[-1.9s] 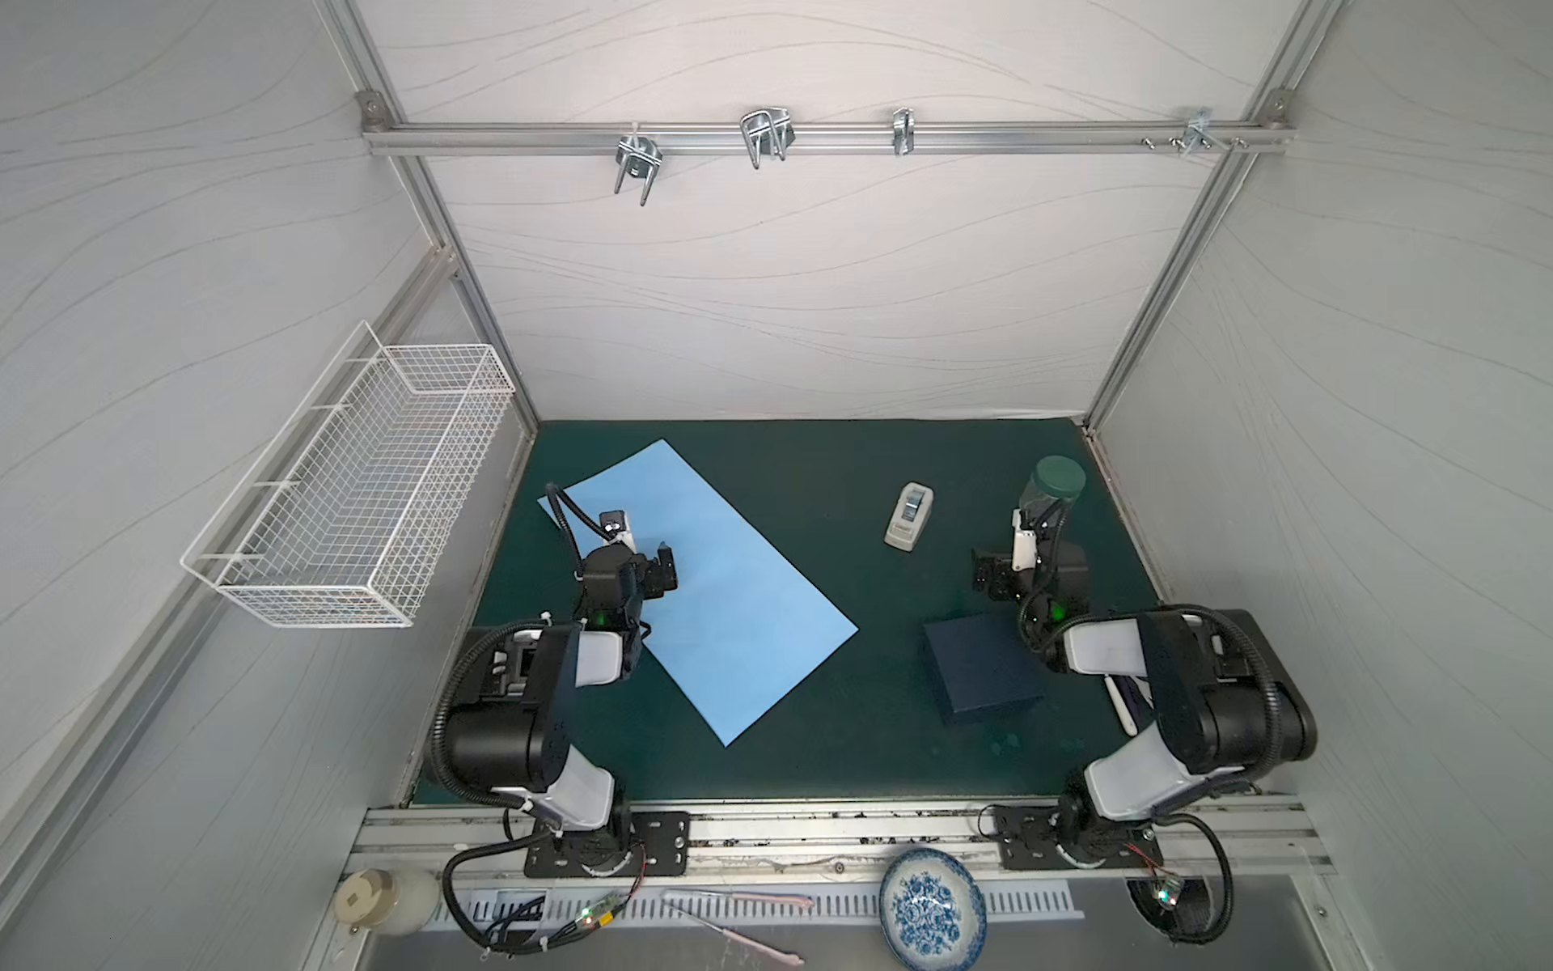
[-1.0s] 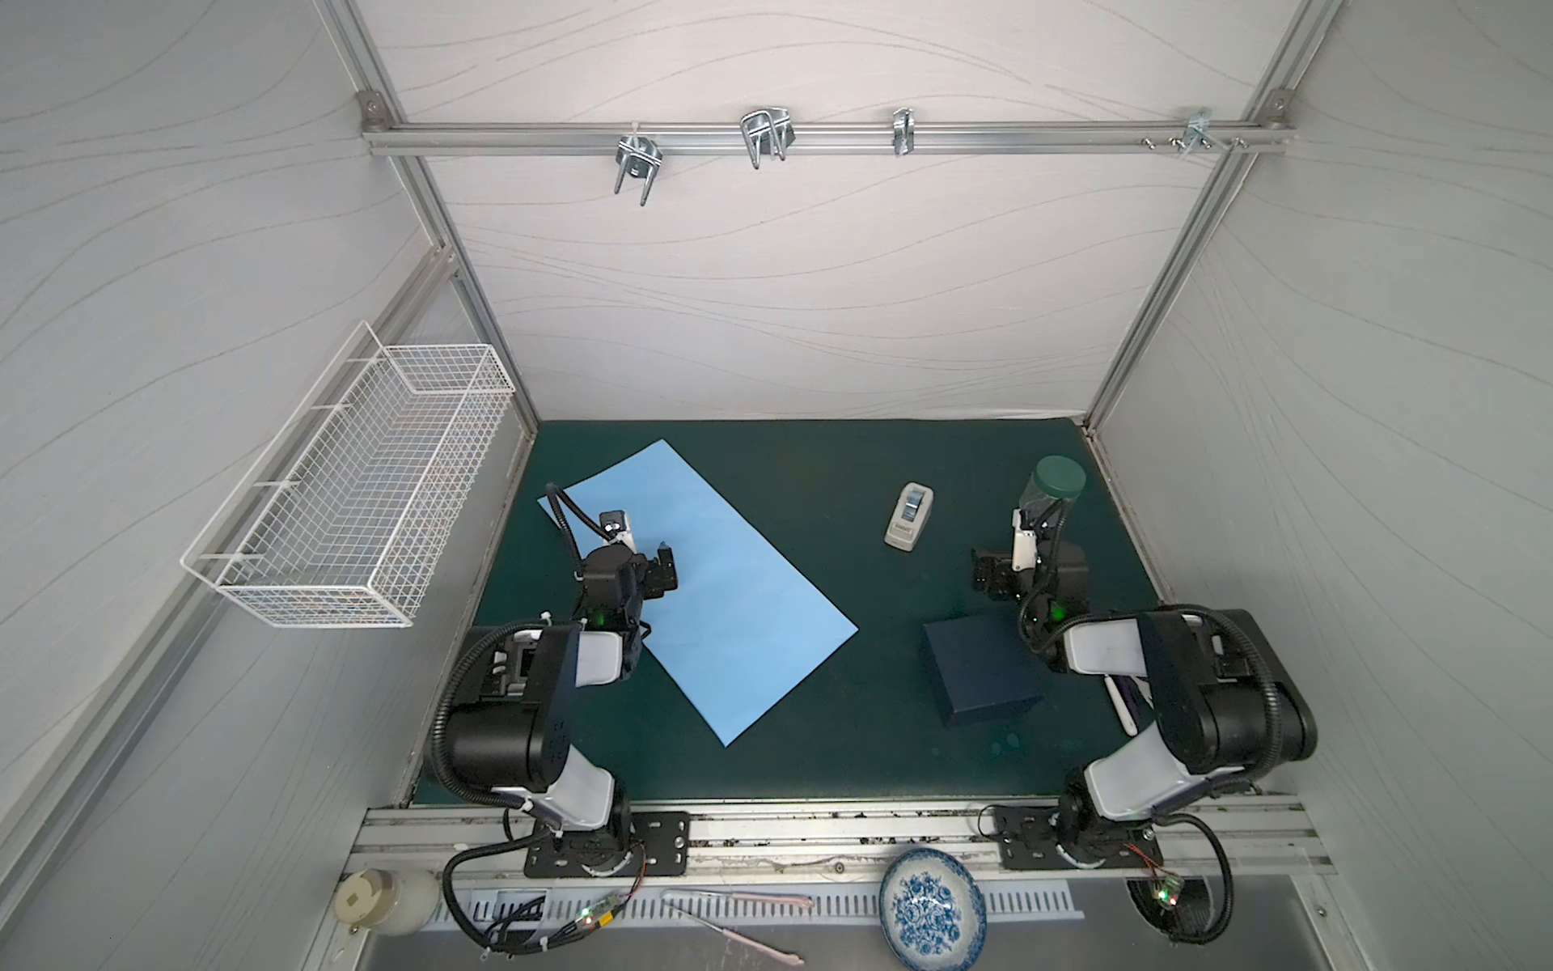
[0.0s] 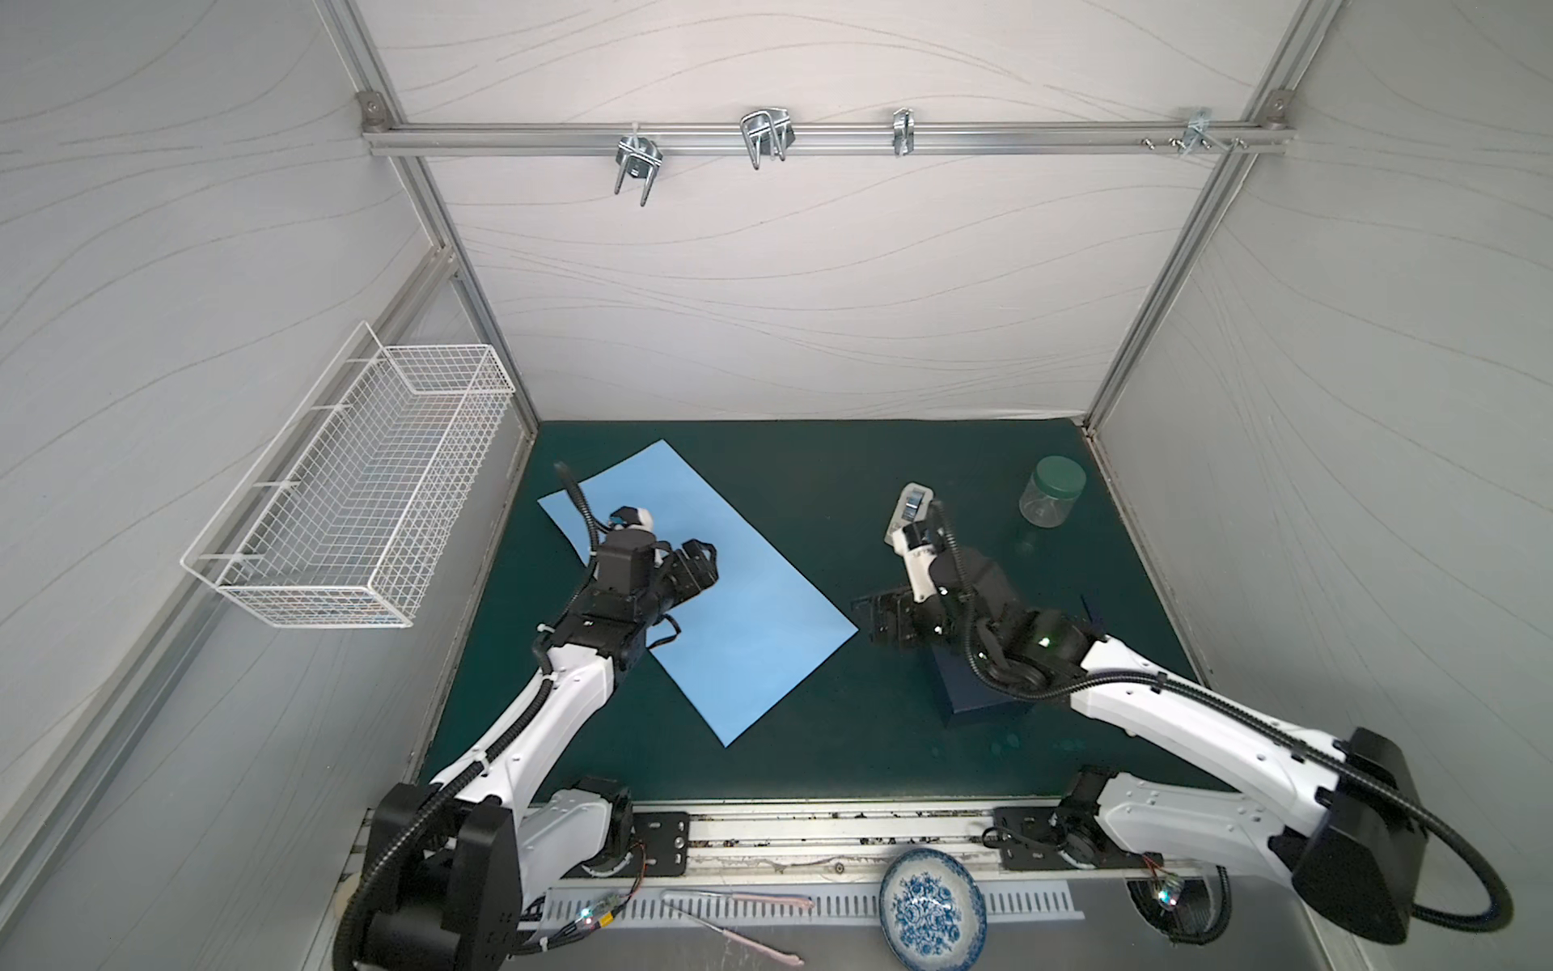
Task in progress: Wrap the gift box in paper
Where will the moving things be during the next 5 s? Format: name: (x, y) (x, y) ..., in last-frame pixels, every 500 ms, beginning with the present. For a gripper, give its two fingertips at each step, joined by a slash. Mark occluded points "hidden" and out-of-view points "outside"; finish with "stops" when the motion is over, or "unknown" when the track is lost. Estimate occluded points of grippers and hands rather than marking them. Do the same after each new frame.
light blue wrapping paper: (696, 585) (696, 585) (696, 585) (696, 585) (696, 585) (699, 582) (709, 567) (716, 558) stops
robot's left gripper: (669, 569)/(710, 548) (685, 622)/(723, 603) (695, 638)/(729, 619) (749, 646)/(778, 629) (672, 677)/(716, 653) (711, 694)/(746, 673) (822, 666)/(851, 657) (719, 584)/(745, 566) stops
robot's right gripper: (851, 603)/(897, 591) (824, 653)/(869, 648) (807, 628)/(841, 629) (830, 593)/(857, 595) (830, 639)/(863, 632) (835, 648)/(869, 640) (890, 598)/(924, 599) (818, 675)/(846, 674) (798, 664)/(825, 671) (796, 653)/(817, 662) (801, 629)/(819, 634)

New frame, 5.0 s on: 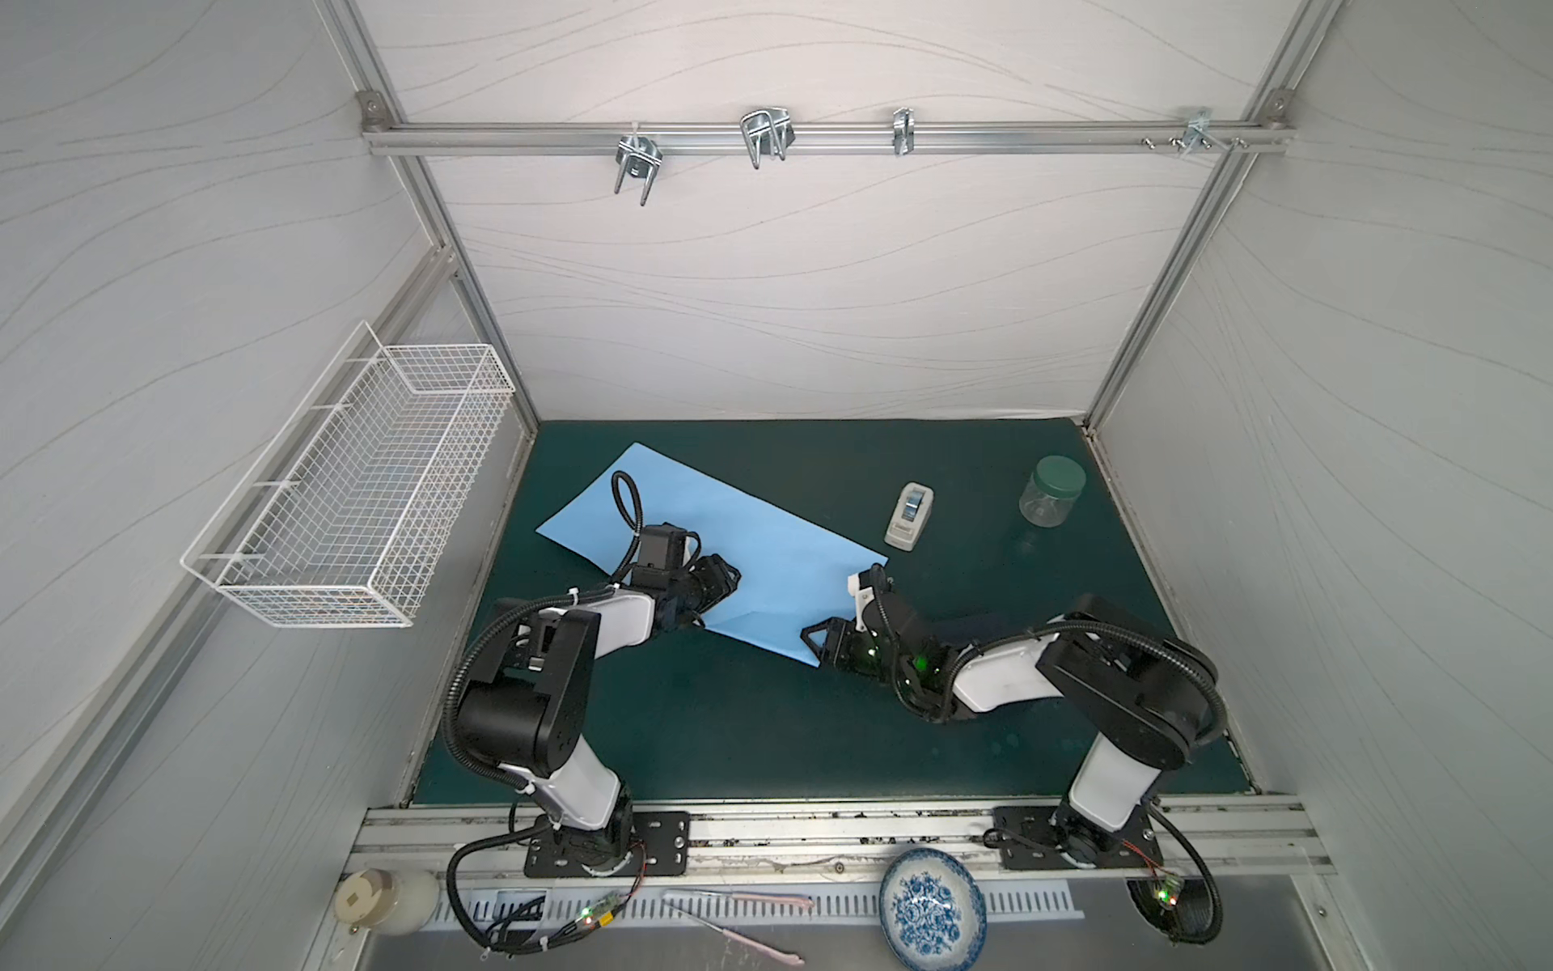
light blue wrapping paper: (718, 553) (735, 558) (786, 592) (784, 587) stops
dark navy gift box: (983, 665) (983, 665) (983, 665) (983, 665) (983, 667) (943, 681) (870, 696) (863, 693) (844, 689) (826, 685) (811, 649)
robot's left gripper: (713, 592)/(738, 575) (719, 586)/(744, 565) (711, 596)/(739, 575) (758, 615)/(789, 598) (892, 661)/(936, 657) (886, 690)/(929, 686) (787, 706)/(831, 694) (810, 685)/(848, 677) (799, 706)/(828, 696) (784, 696)/(812, 684) (770, 643)/(800, 629)
robot's right gripper: (801, 629)/(819, 634) (861, 604)/(861, 604) (912, 616)/(912, 616) (936, 589)/(973, 595) (968, 619)/(1020, 642) (931, 664)/(975, 684) (863, 707)/(911, 710) (854, 692)/(900, 698) (840, 699)/(878, 704) (822, 680)/(859, 683) (806, 644)/(844, 648)

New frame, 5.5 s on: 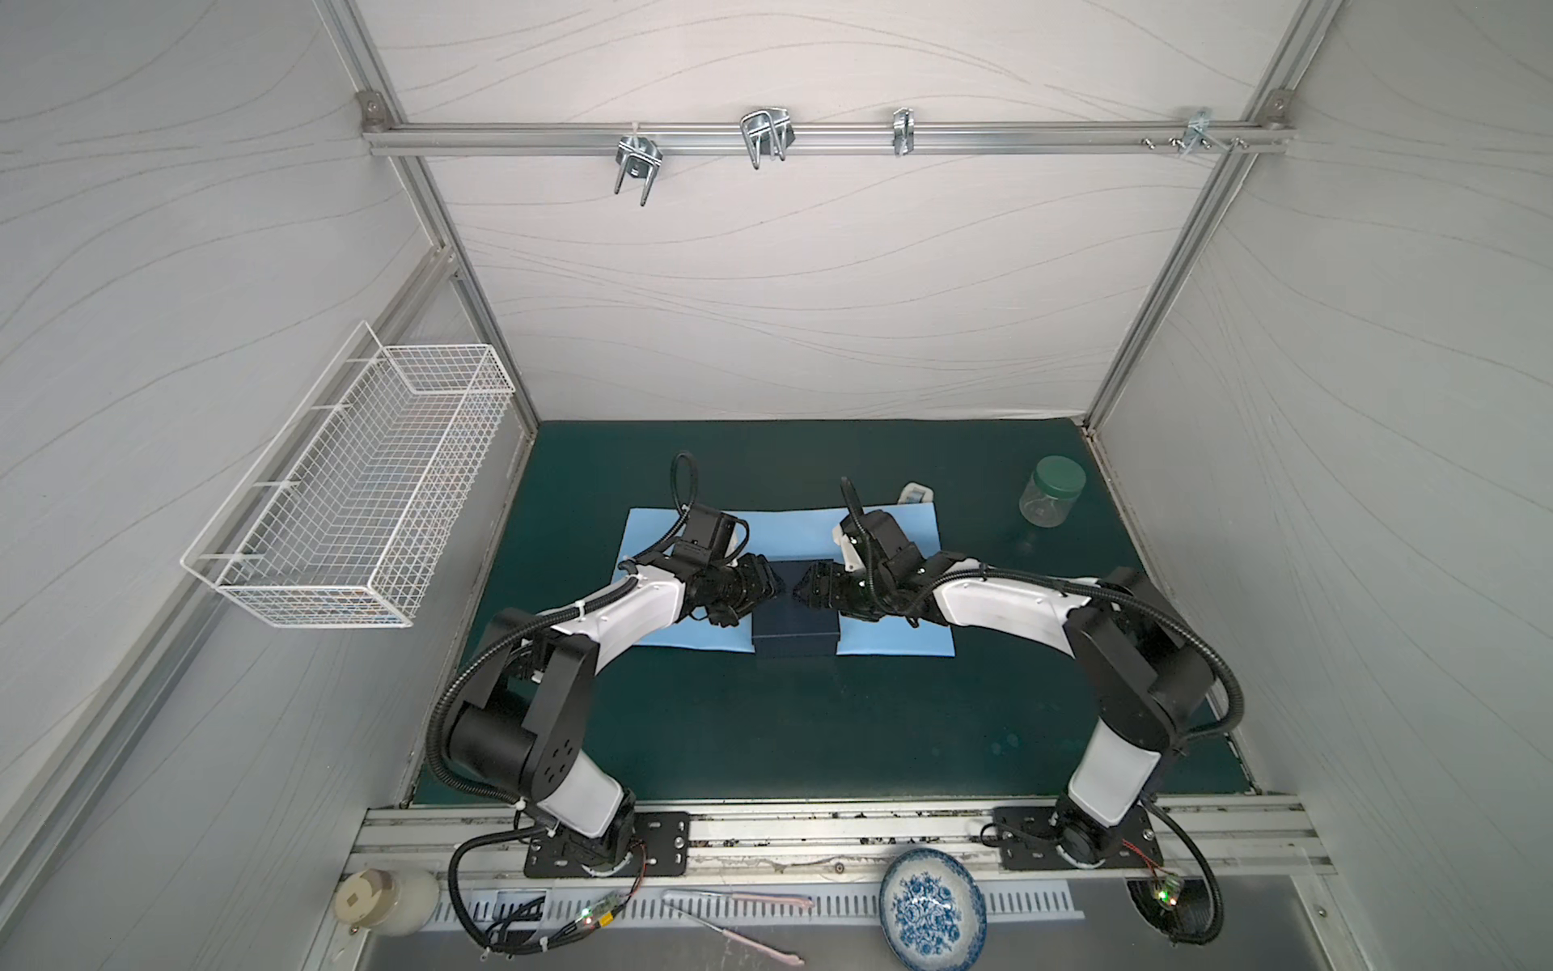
light blue wrapping paper: (779, 580) (774, 568) (773, 561) (773, 561) (770, 563) (765, 567) (779, 578) (830, 585) stops
dark navy gift box: (796, 604) (790, 591) (786, 583) (794, 585) (799, 589) (794, 592) (789, 602) (835, 612) (849, 607) stops
robot's left gripper: (758, 603)/(786, 586) (744, 572)/(773, 548) (715, 563)/(738, 542) (734, 607)/(752, 590) (737, 610)/(756, 592) (730, 616)/(749, 597) (720, 636)/(742, 614) (696, 558)/(720, 537) (691, 558)/(701, 552) (699, 619)/(705, 616) (644, 589)/(677, 566)
robot's right gripper: (790, 593)/(828, 600) (798, 571)/(838, 581) (840, 585)/(871, 594) (888, 647)/(909, 656) (923, 553)/(956, 567) (913, 569)/(921, 572) (922, 620)/(923, 620) (972, 621)/(972, 621) (981, 598)/(981, 598) stops

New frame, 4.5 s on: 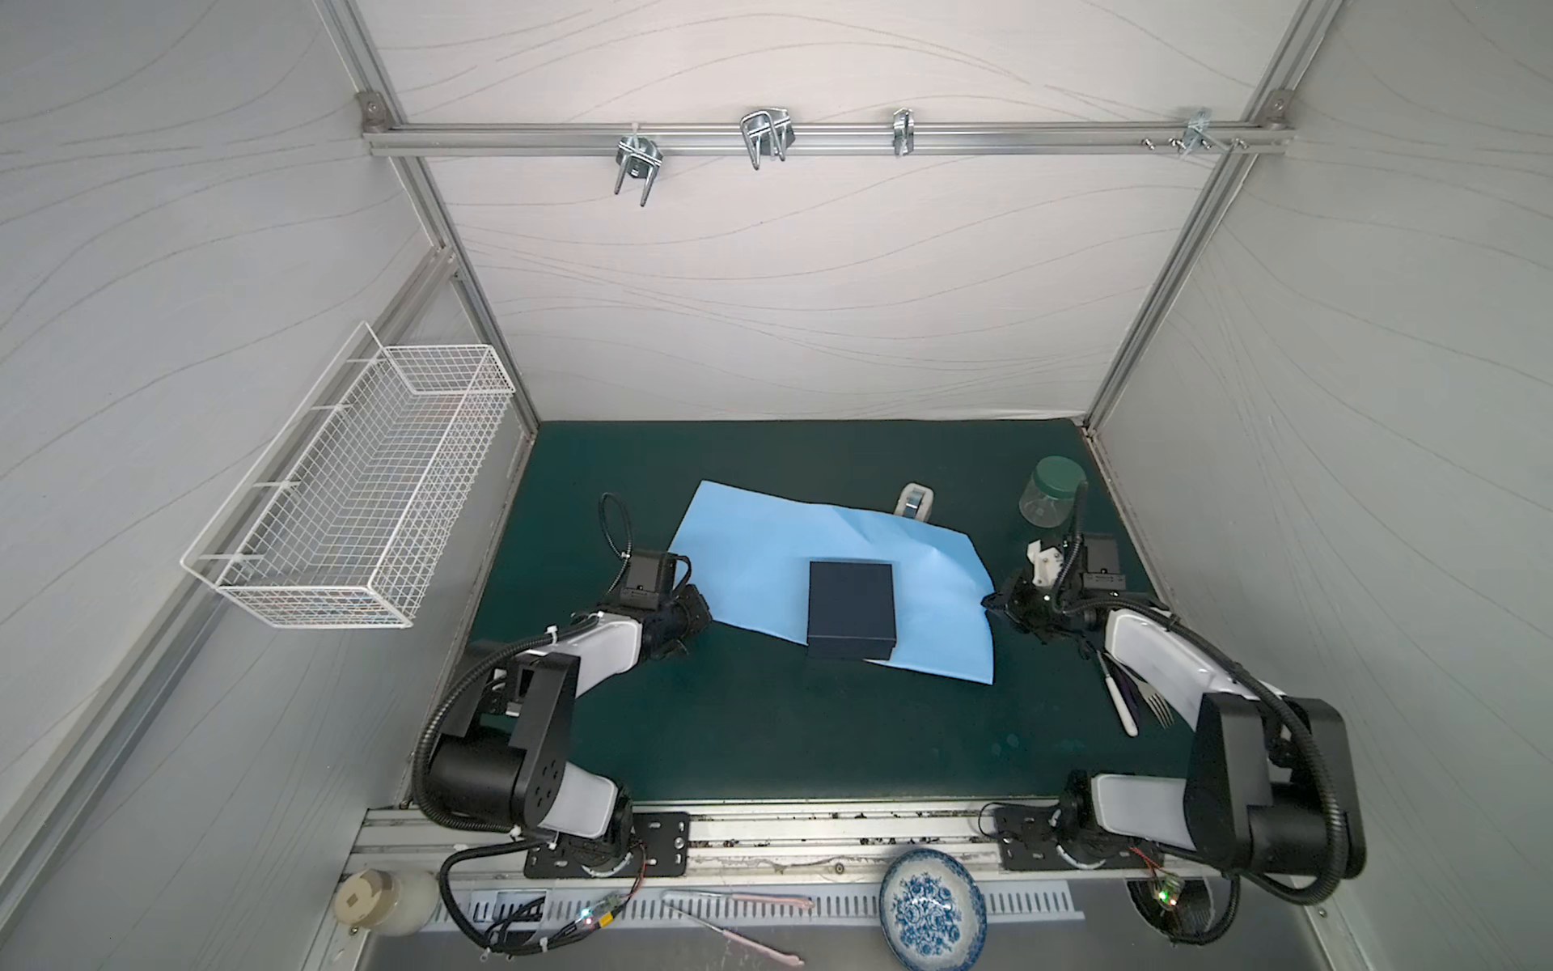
light blue wrapping paper: (830, 578) (830, 578) (830, 578) (837, 580) (849, 585) (857, 587) (864, 585) (861, 585) (851, 606) (842, 621) (857, 638)
dark navy gift box: (852, 609) (852, 609) (852, 609) (857, 611) (866, 614) (890, 617) (900, 609) (900, 609) (902, 623) (903, 634) (903, 653)
robot's left gripper: (699, 619)/(705, 616) (644, 589)/(677, 566) (653, 577)/(679, 561) (677, 592)/(689, 584) (689, 617)/(707, 603) (707, 524)/(727, 512) (714, 525)/(735, 516) (718, 565)/(735, 557) (710, 625)/(723, 618) (695, 644)/(712, 635) (680, 615)/(699, 605)
robot's right gripper: (984, 602)/(984, 602) (985, 605)/(985, 605) (984, 605)/(984, 605) (983, 603)/(983, 603) (999, 624)/(999, 624) (1019, 611)/(1020, 611) (1012, 576)/(1012, 576) (1001, 575)/(1001, 575) (991, 601)/(991, 601) (989, 624)/(989, 624) (1005, 628)/(1005, 628)

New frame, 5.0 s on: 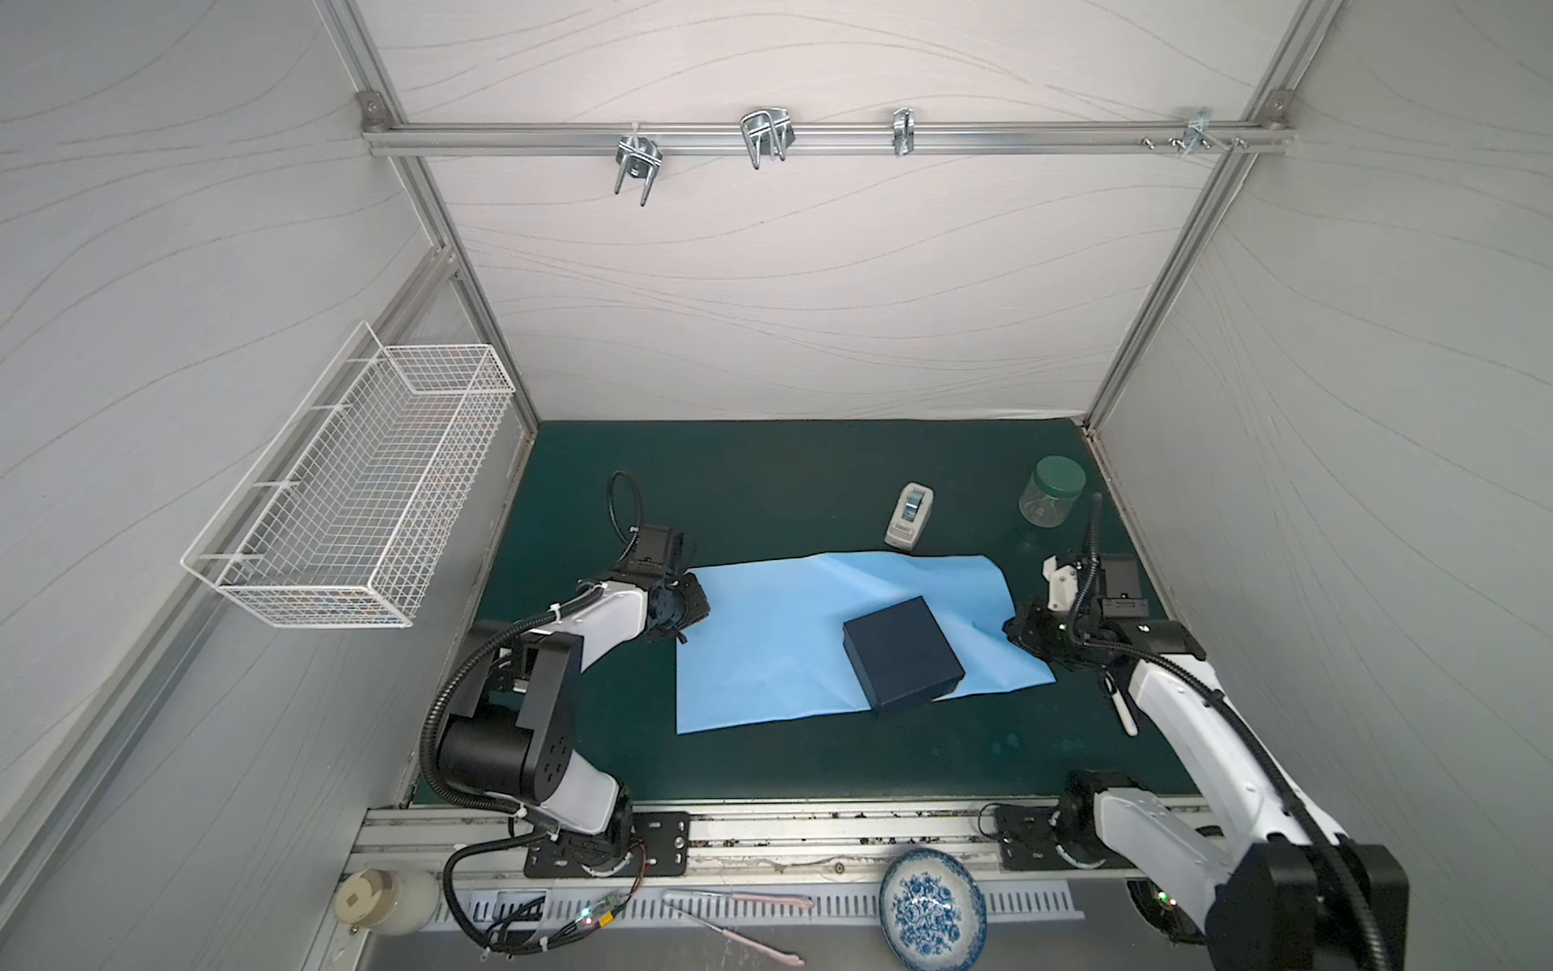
dark navy gift box: (903, 653) (903, 653) (903, 653) (888, 655) (871, 653) (871, 650) (870, 635) (867, 613) stops
robot's left gripper: (680, 615)/(699, 605) (689, 576)/(719, 560) (743, 647)/(775, 633) (730, 626)/(759, 610) (727, 612)/(758, 596) (724, 617)/(756, 601) (725, 626)/(759, 611) (739, 638)/(772, 624) (740, 638)/(775, 625) (725, 623)/(760, 606) (736, 621)/(768, 604)
robot's right gripper: (1005, 628)/(1005, 628) (984, 615)/(1023, 625) (910, 653)/(957, 659) (891, 665)/(929, 676) (880, 666)/(922, 658) (885, 715)/(934, 695) (865, 665)/(911, 650) (867, 643)/(906, 628) (886, 622)/(931, 608) (954, 555)/(1001, 577) (966, 532)/(1012, 549)

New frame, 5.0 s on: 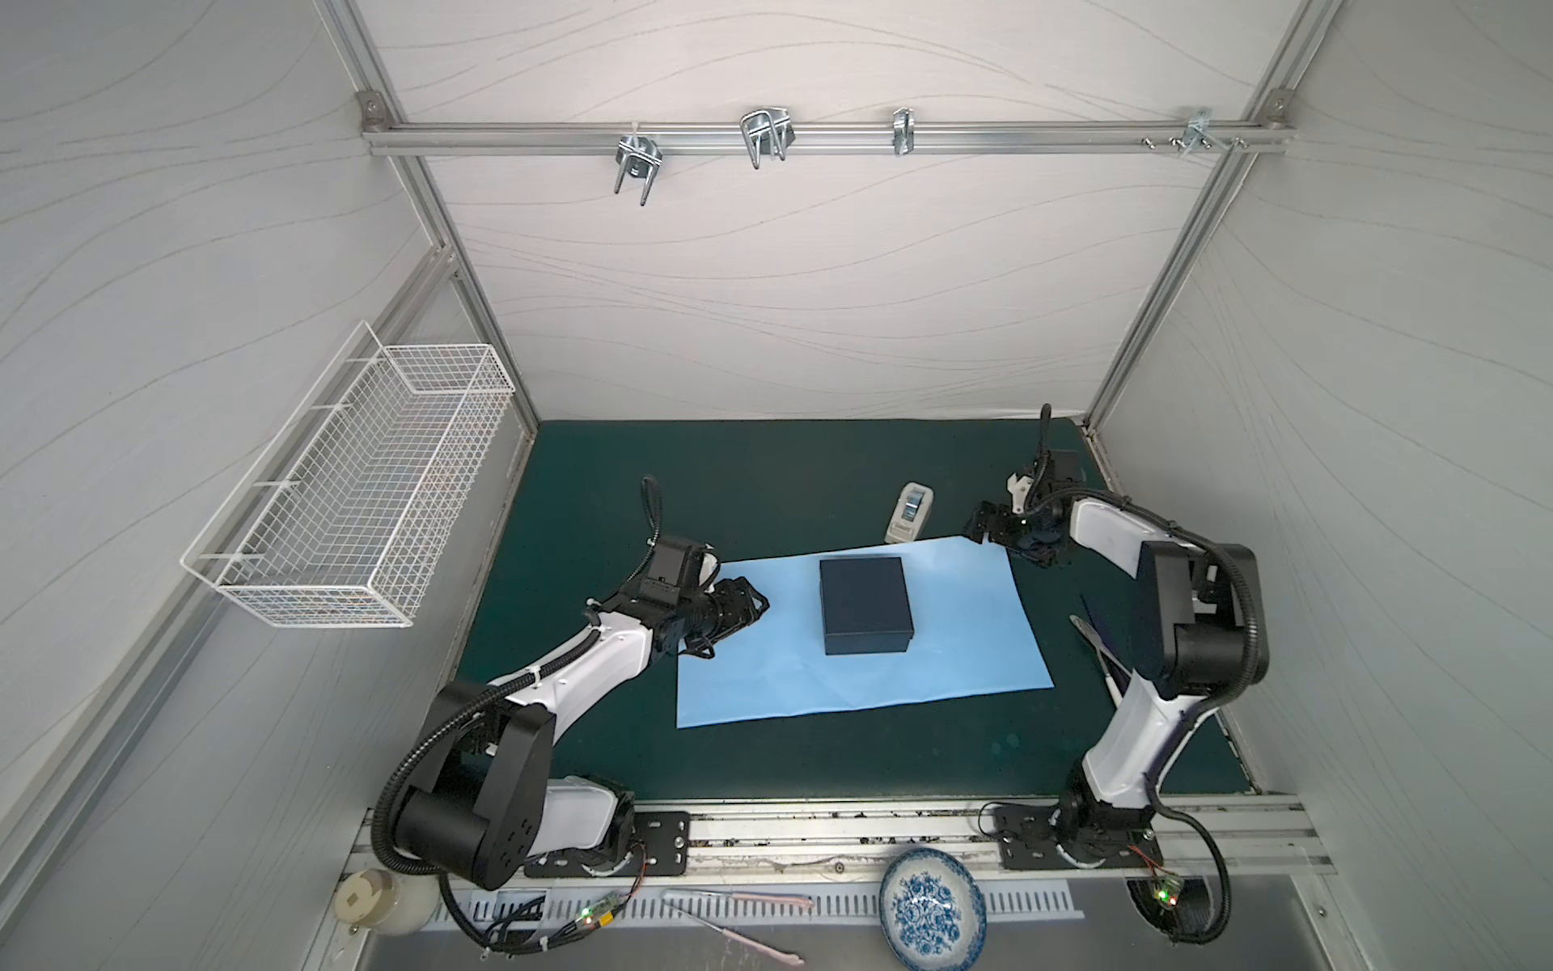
robot's left gripper: (736, 621)/(768, 604) (737, 623)/(769, 607) (743, 623)/(773, 608) (744, 622)/(774, 607) (752, 624)/(783, 612) (790, 624)/(822, 616) (892, 632)/(925, 636) (936, 627)/(970, 638) (948, 618)/(972, 626) (963, 606)/(965, 607) (948, 620)/(949, 620)
robot's right gripper: (966, 532)/(1012, 549) (967, 537)/(1003, 556) (974, 556)/(997, 570) (989, 565)/(999, 571) (987, 561)/(987, 561) (943, 567)/(943, 567) (919, 577)/(920, 578) (905, 580)/(907, 581) (903, 580)/(905, 581) (903, 578)/(905, 579) (913, 556)/(931, 570)

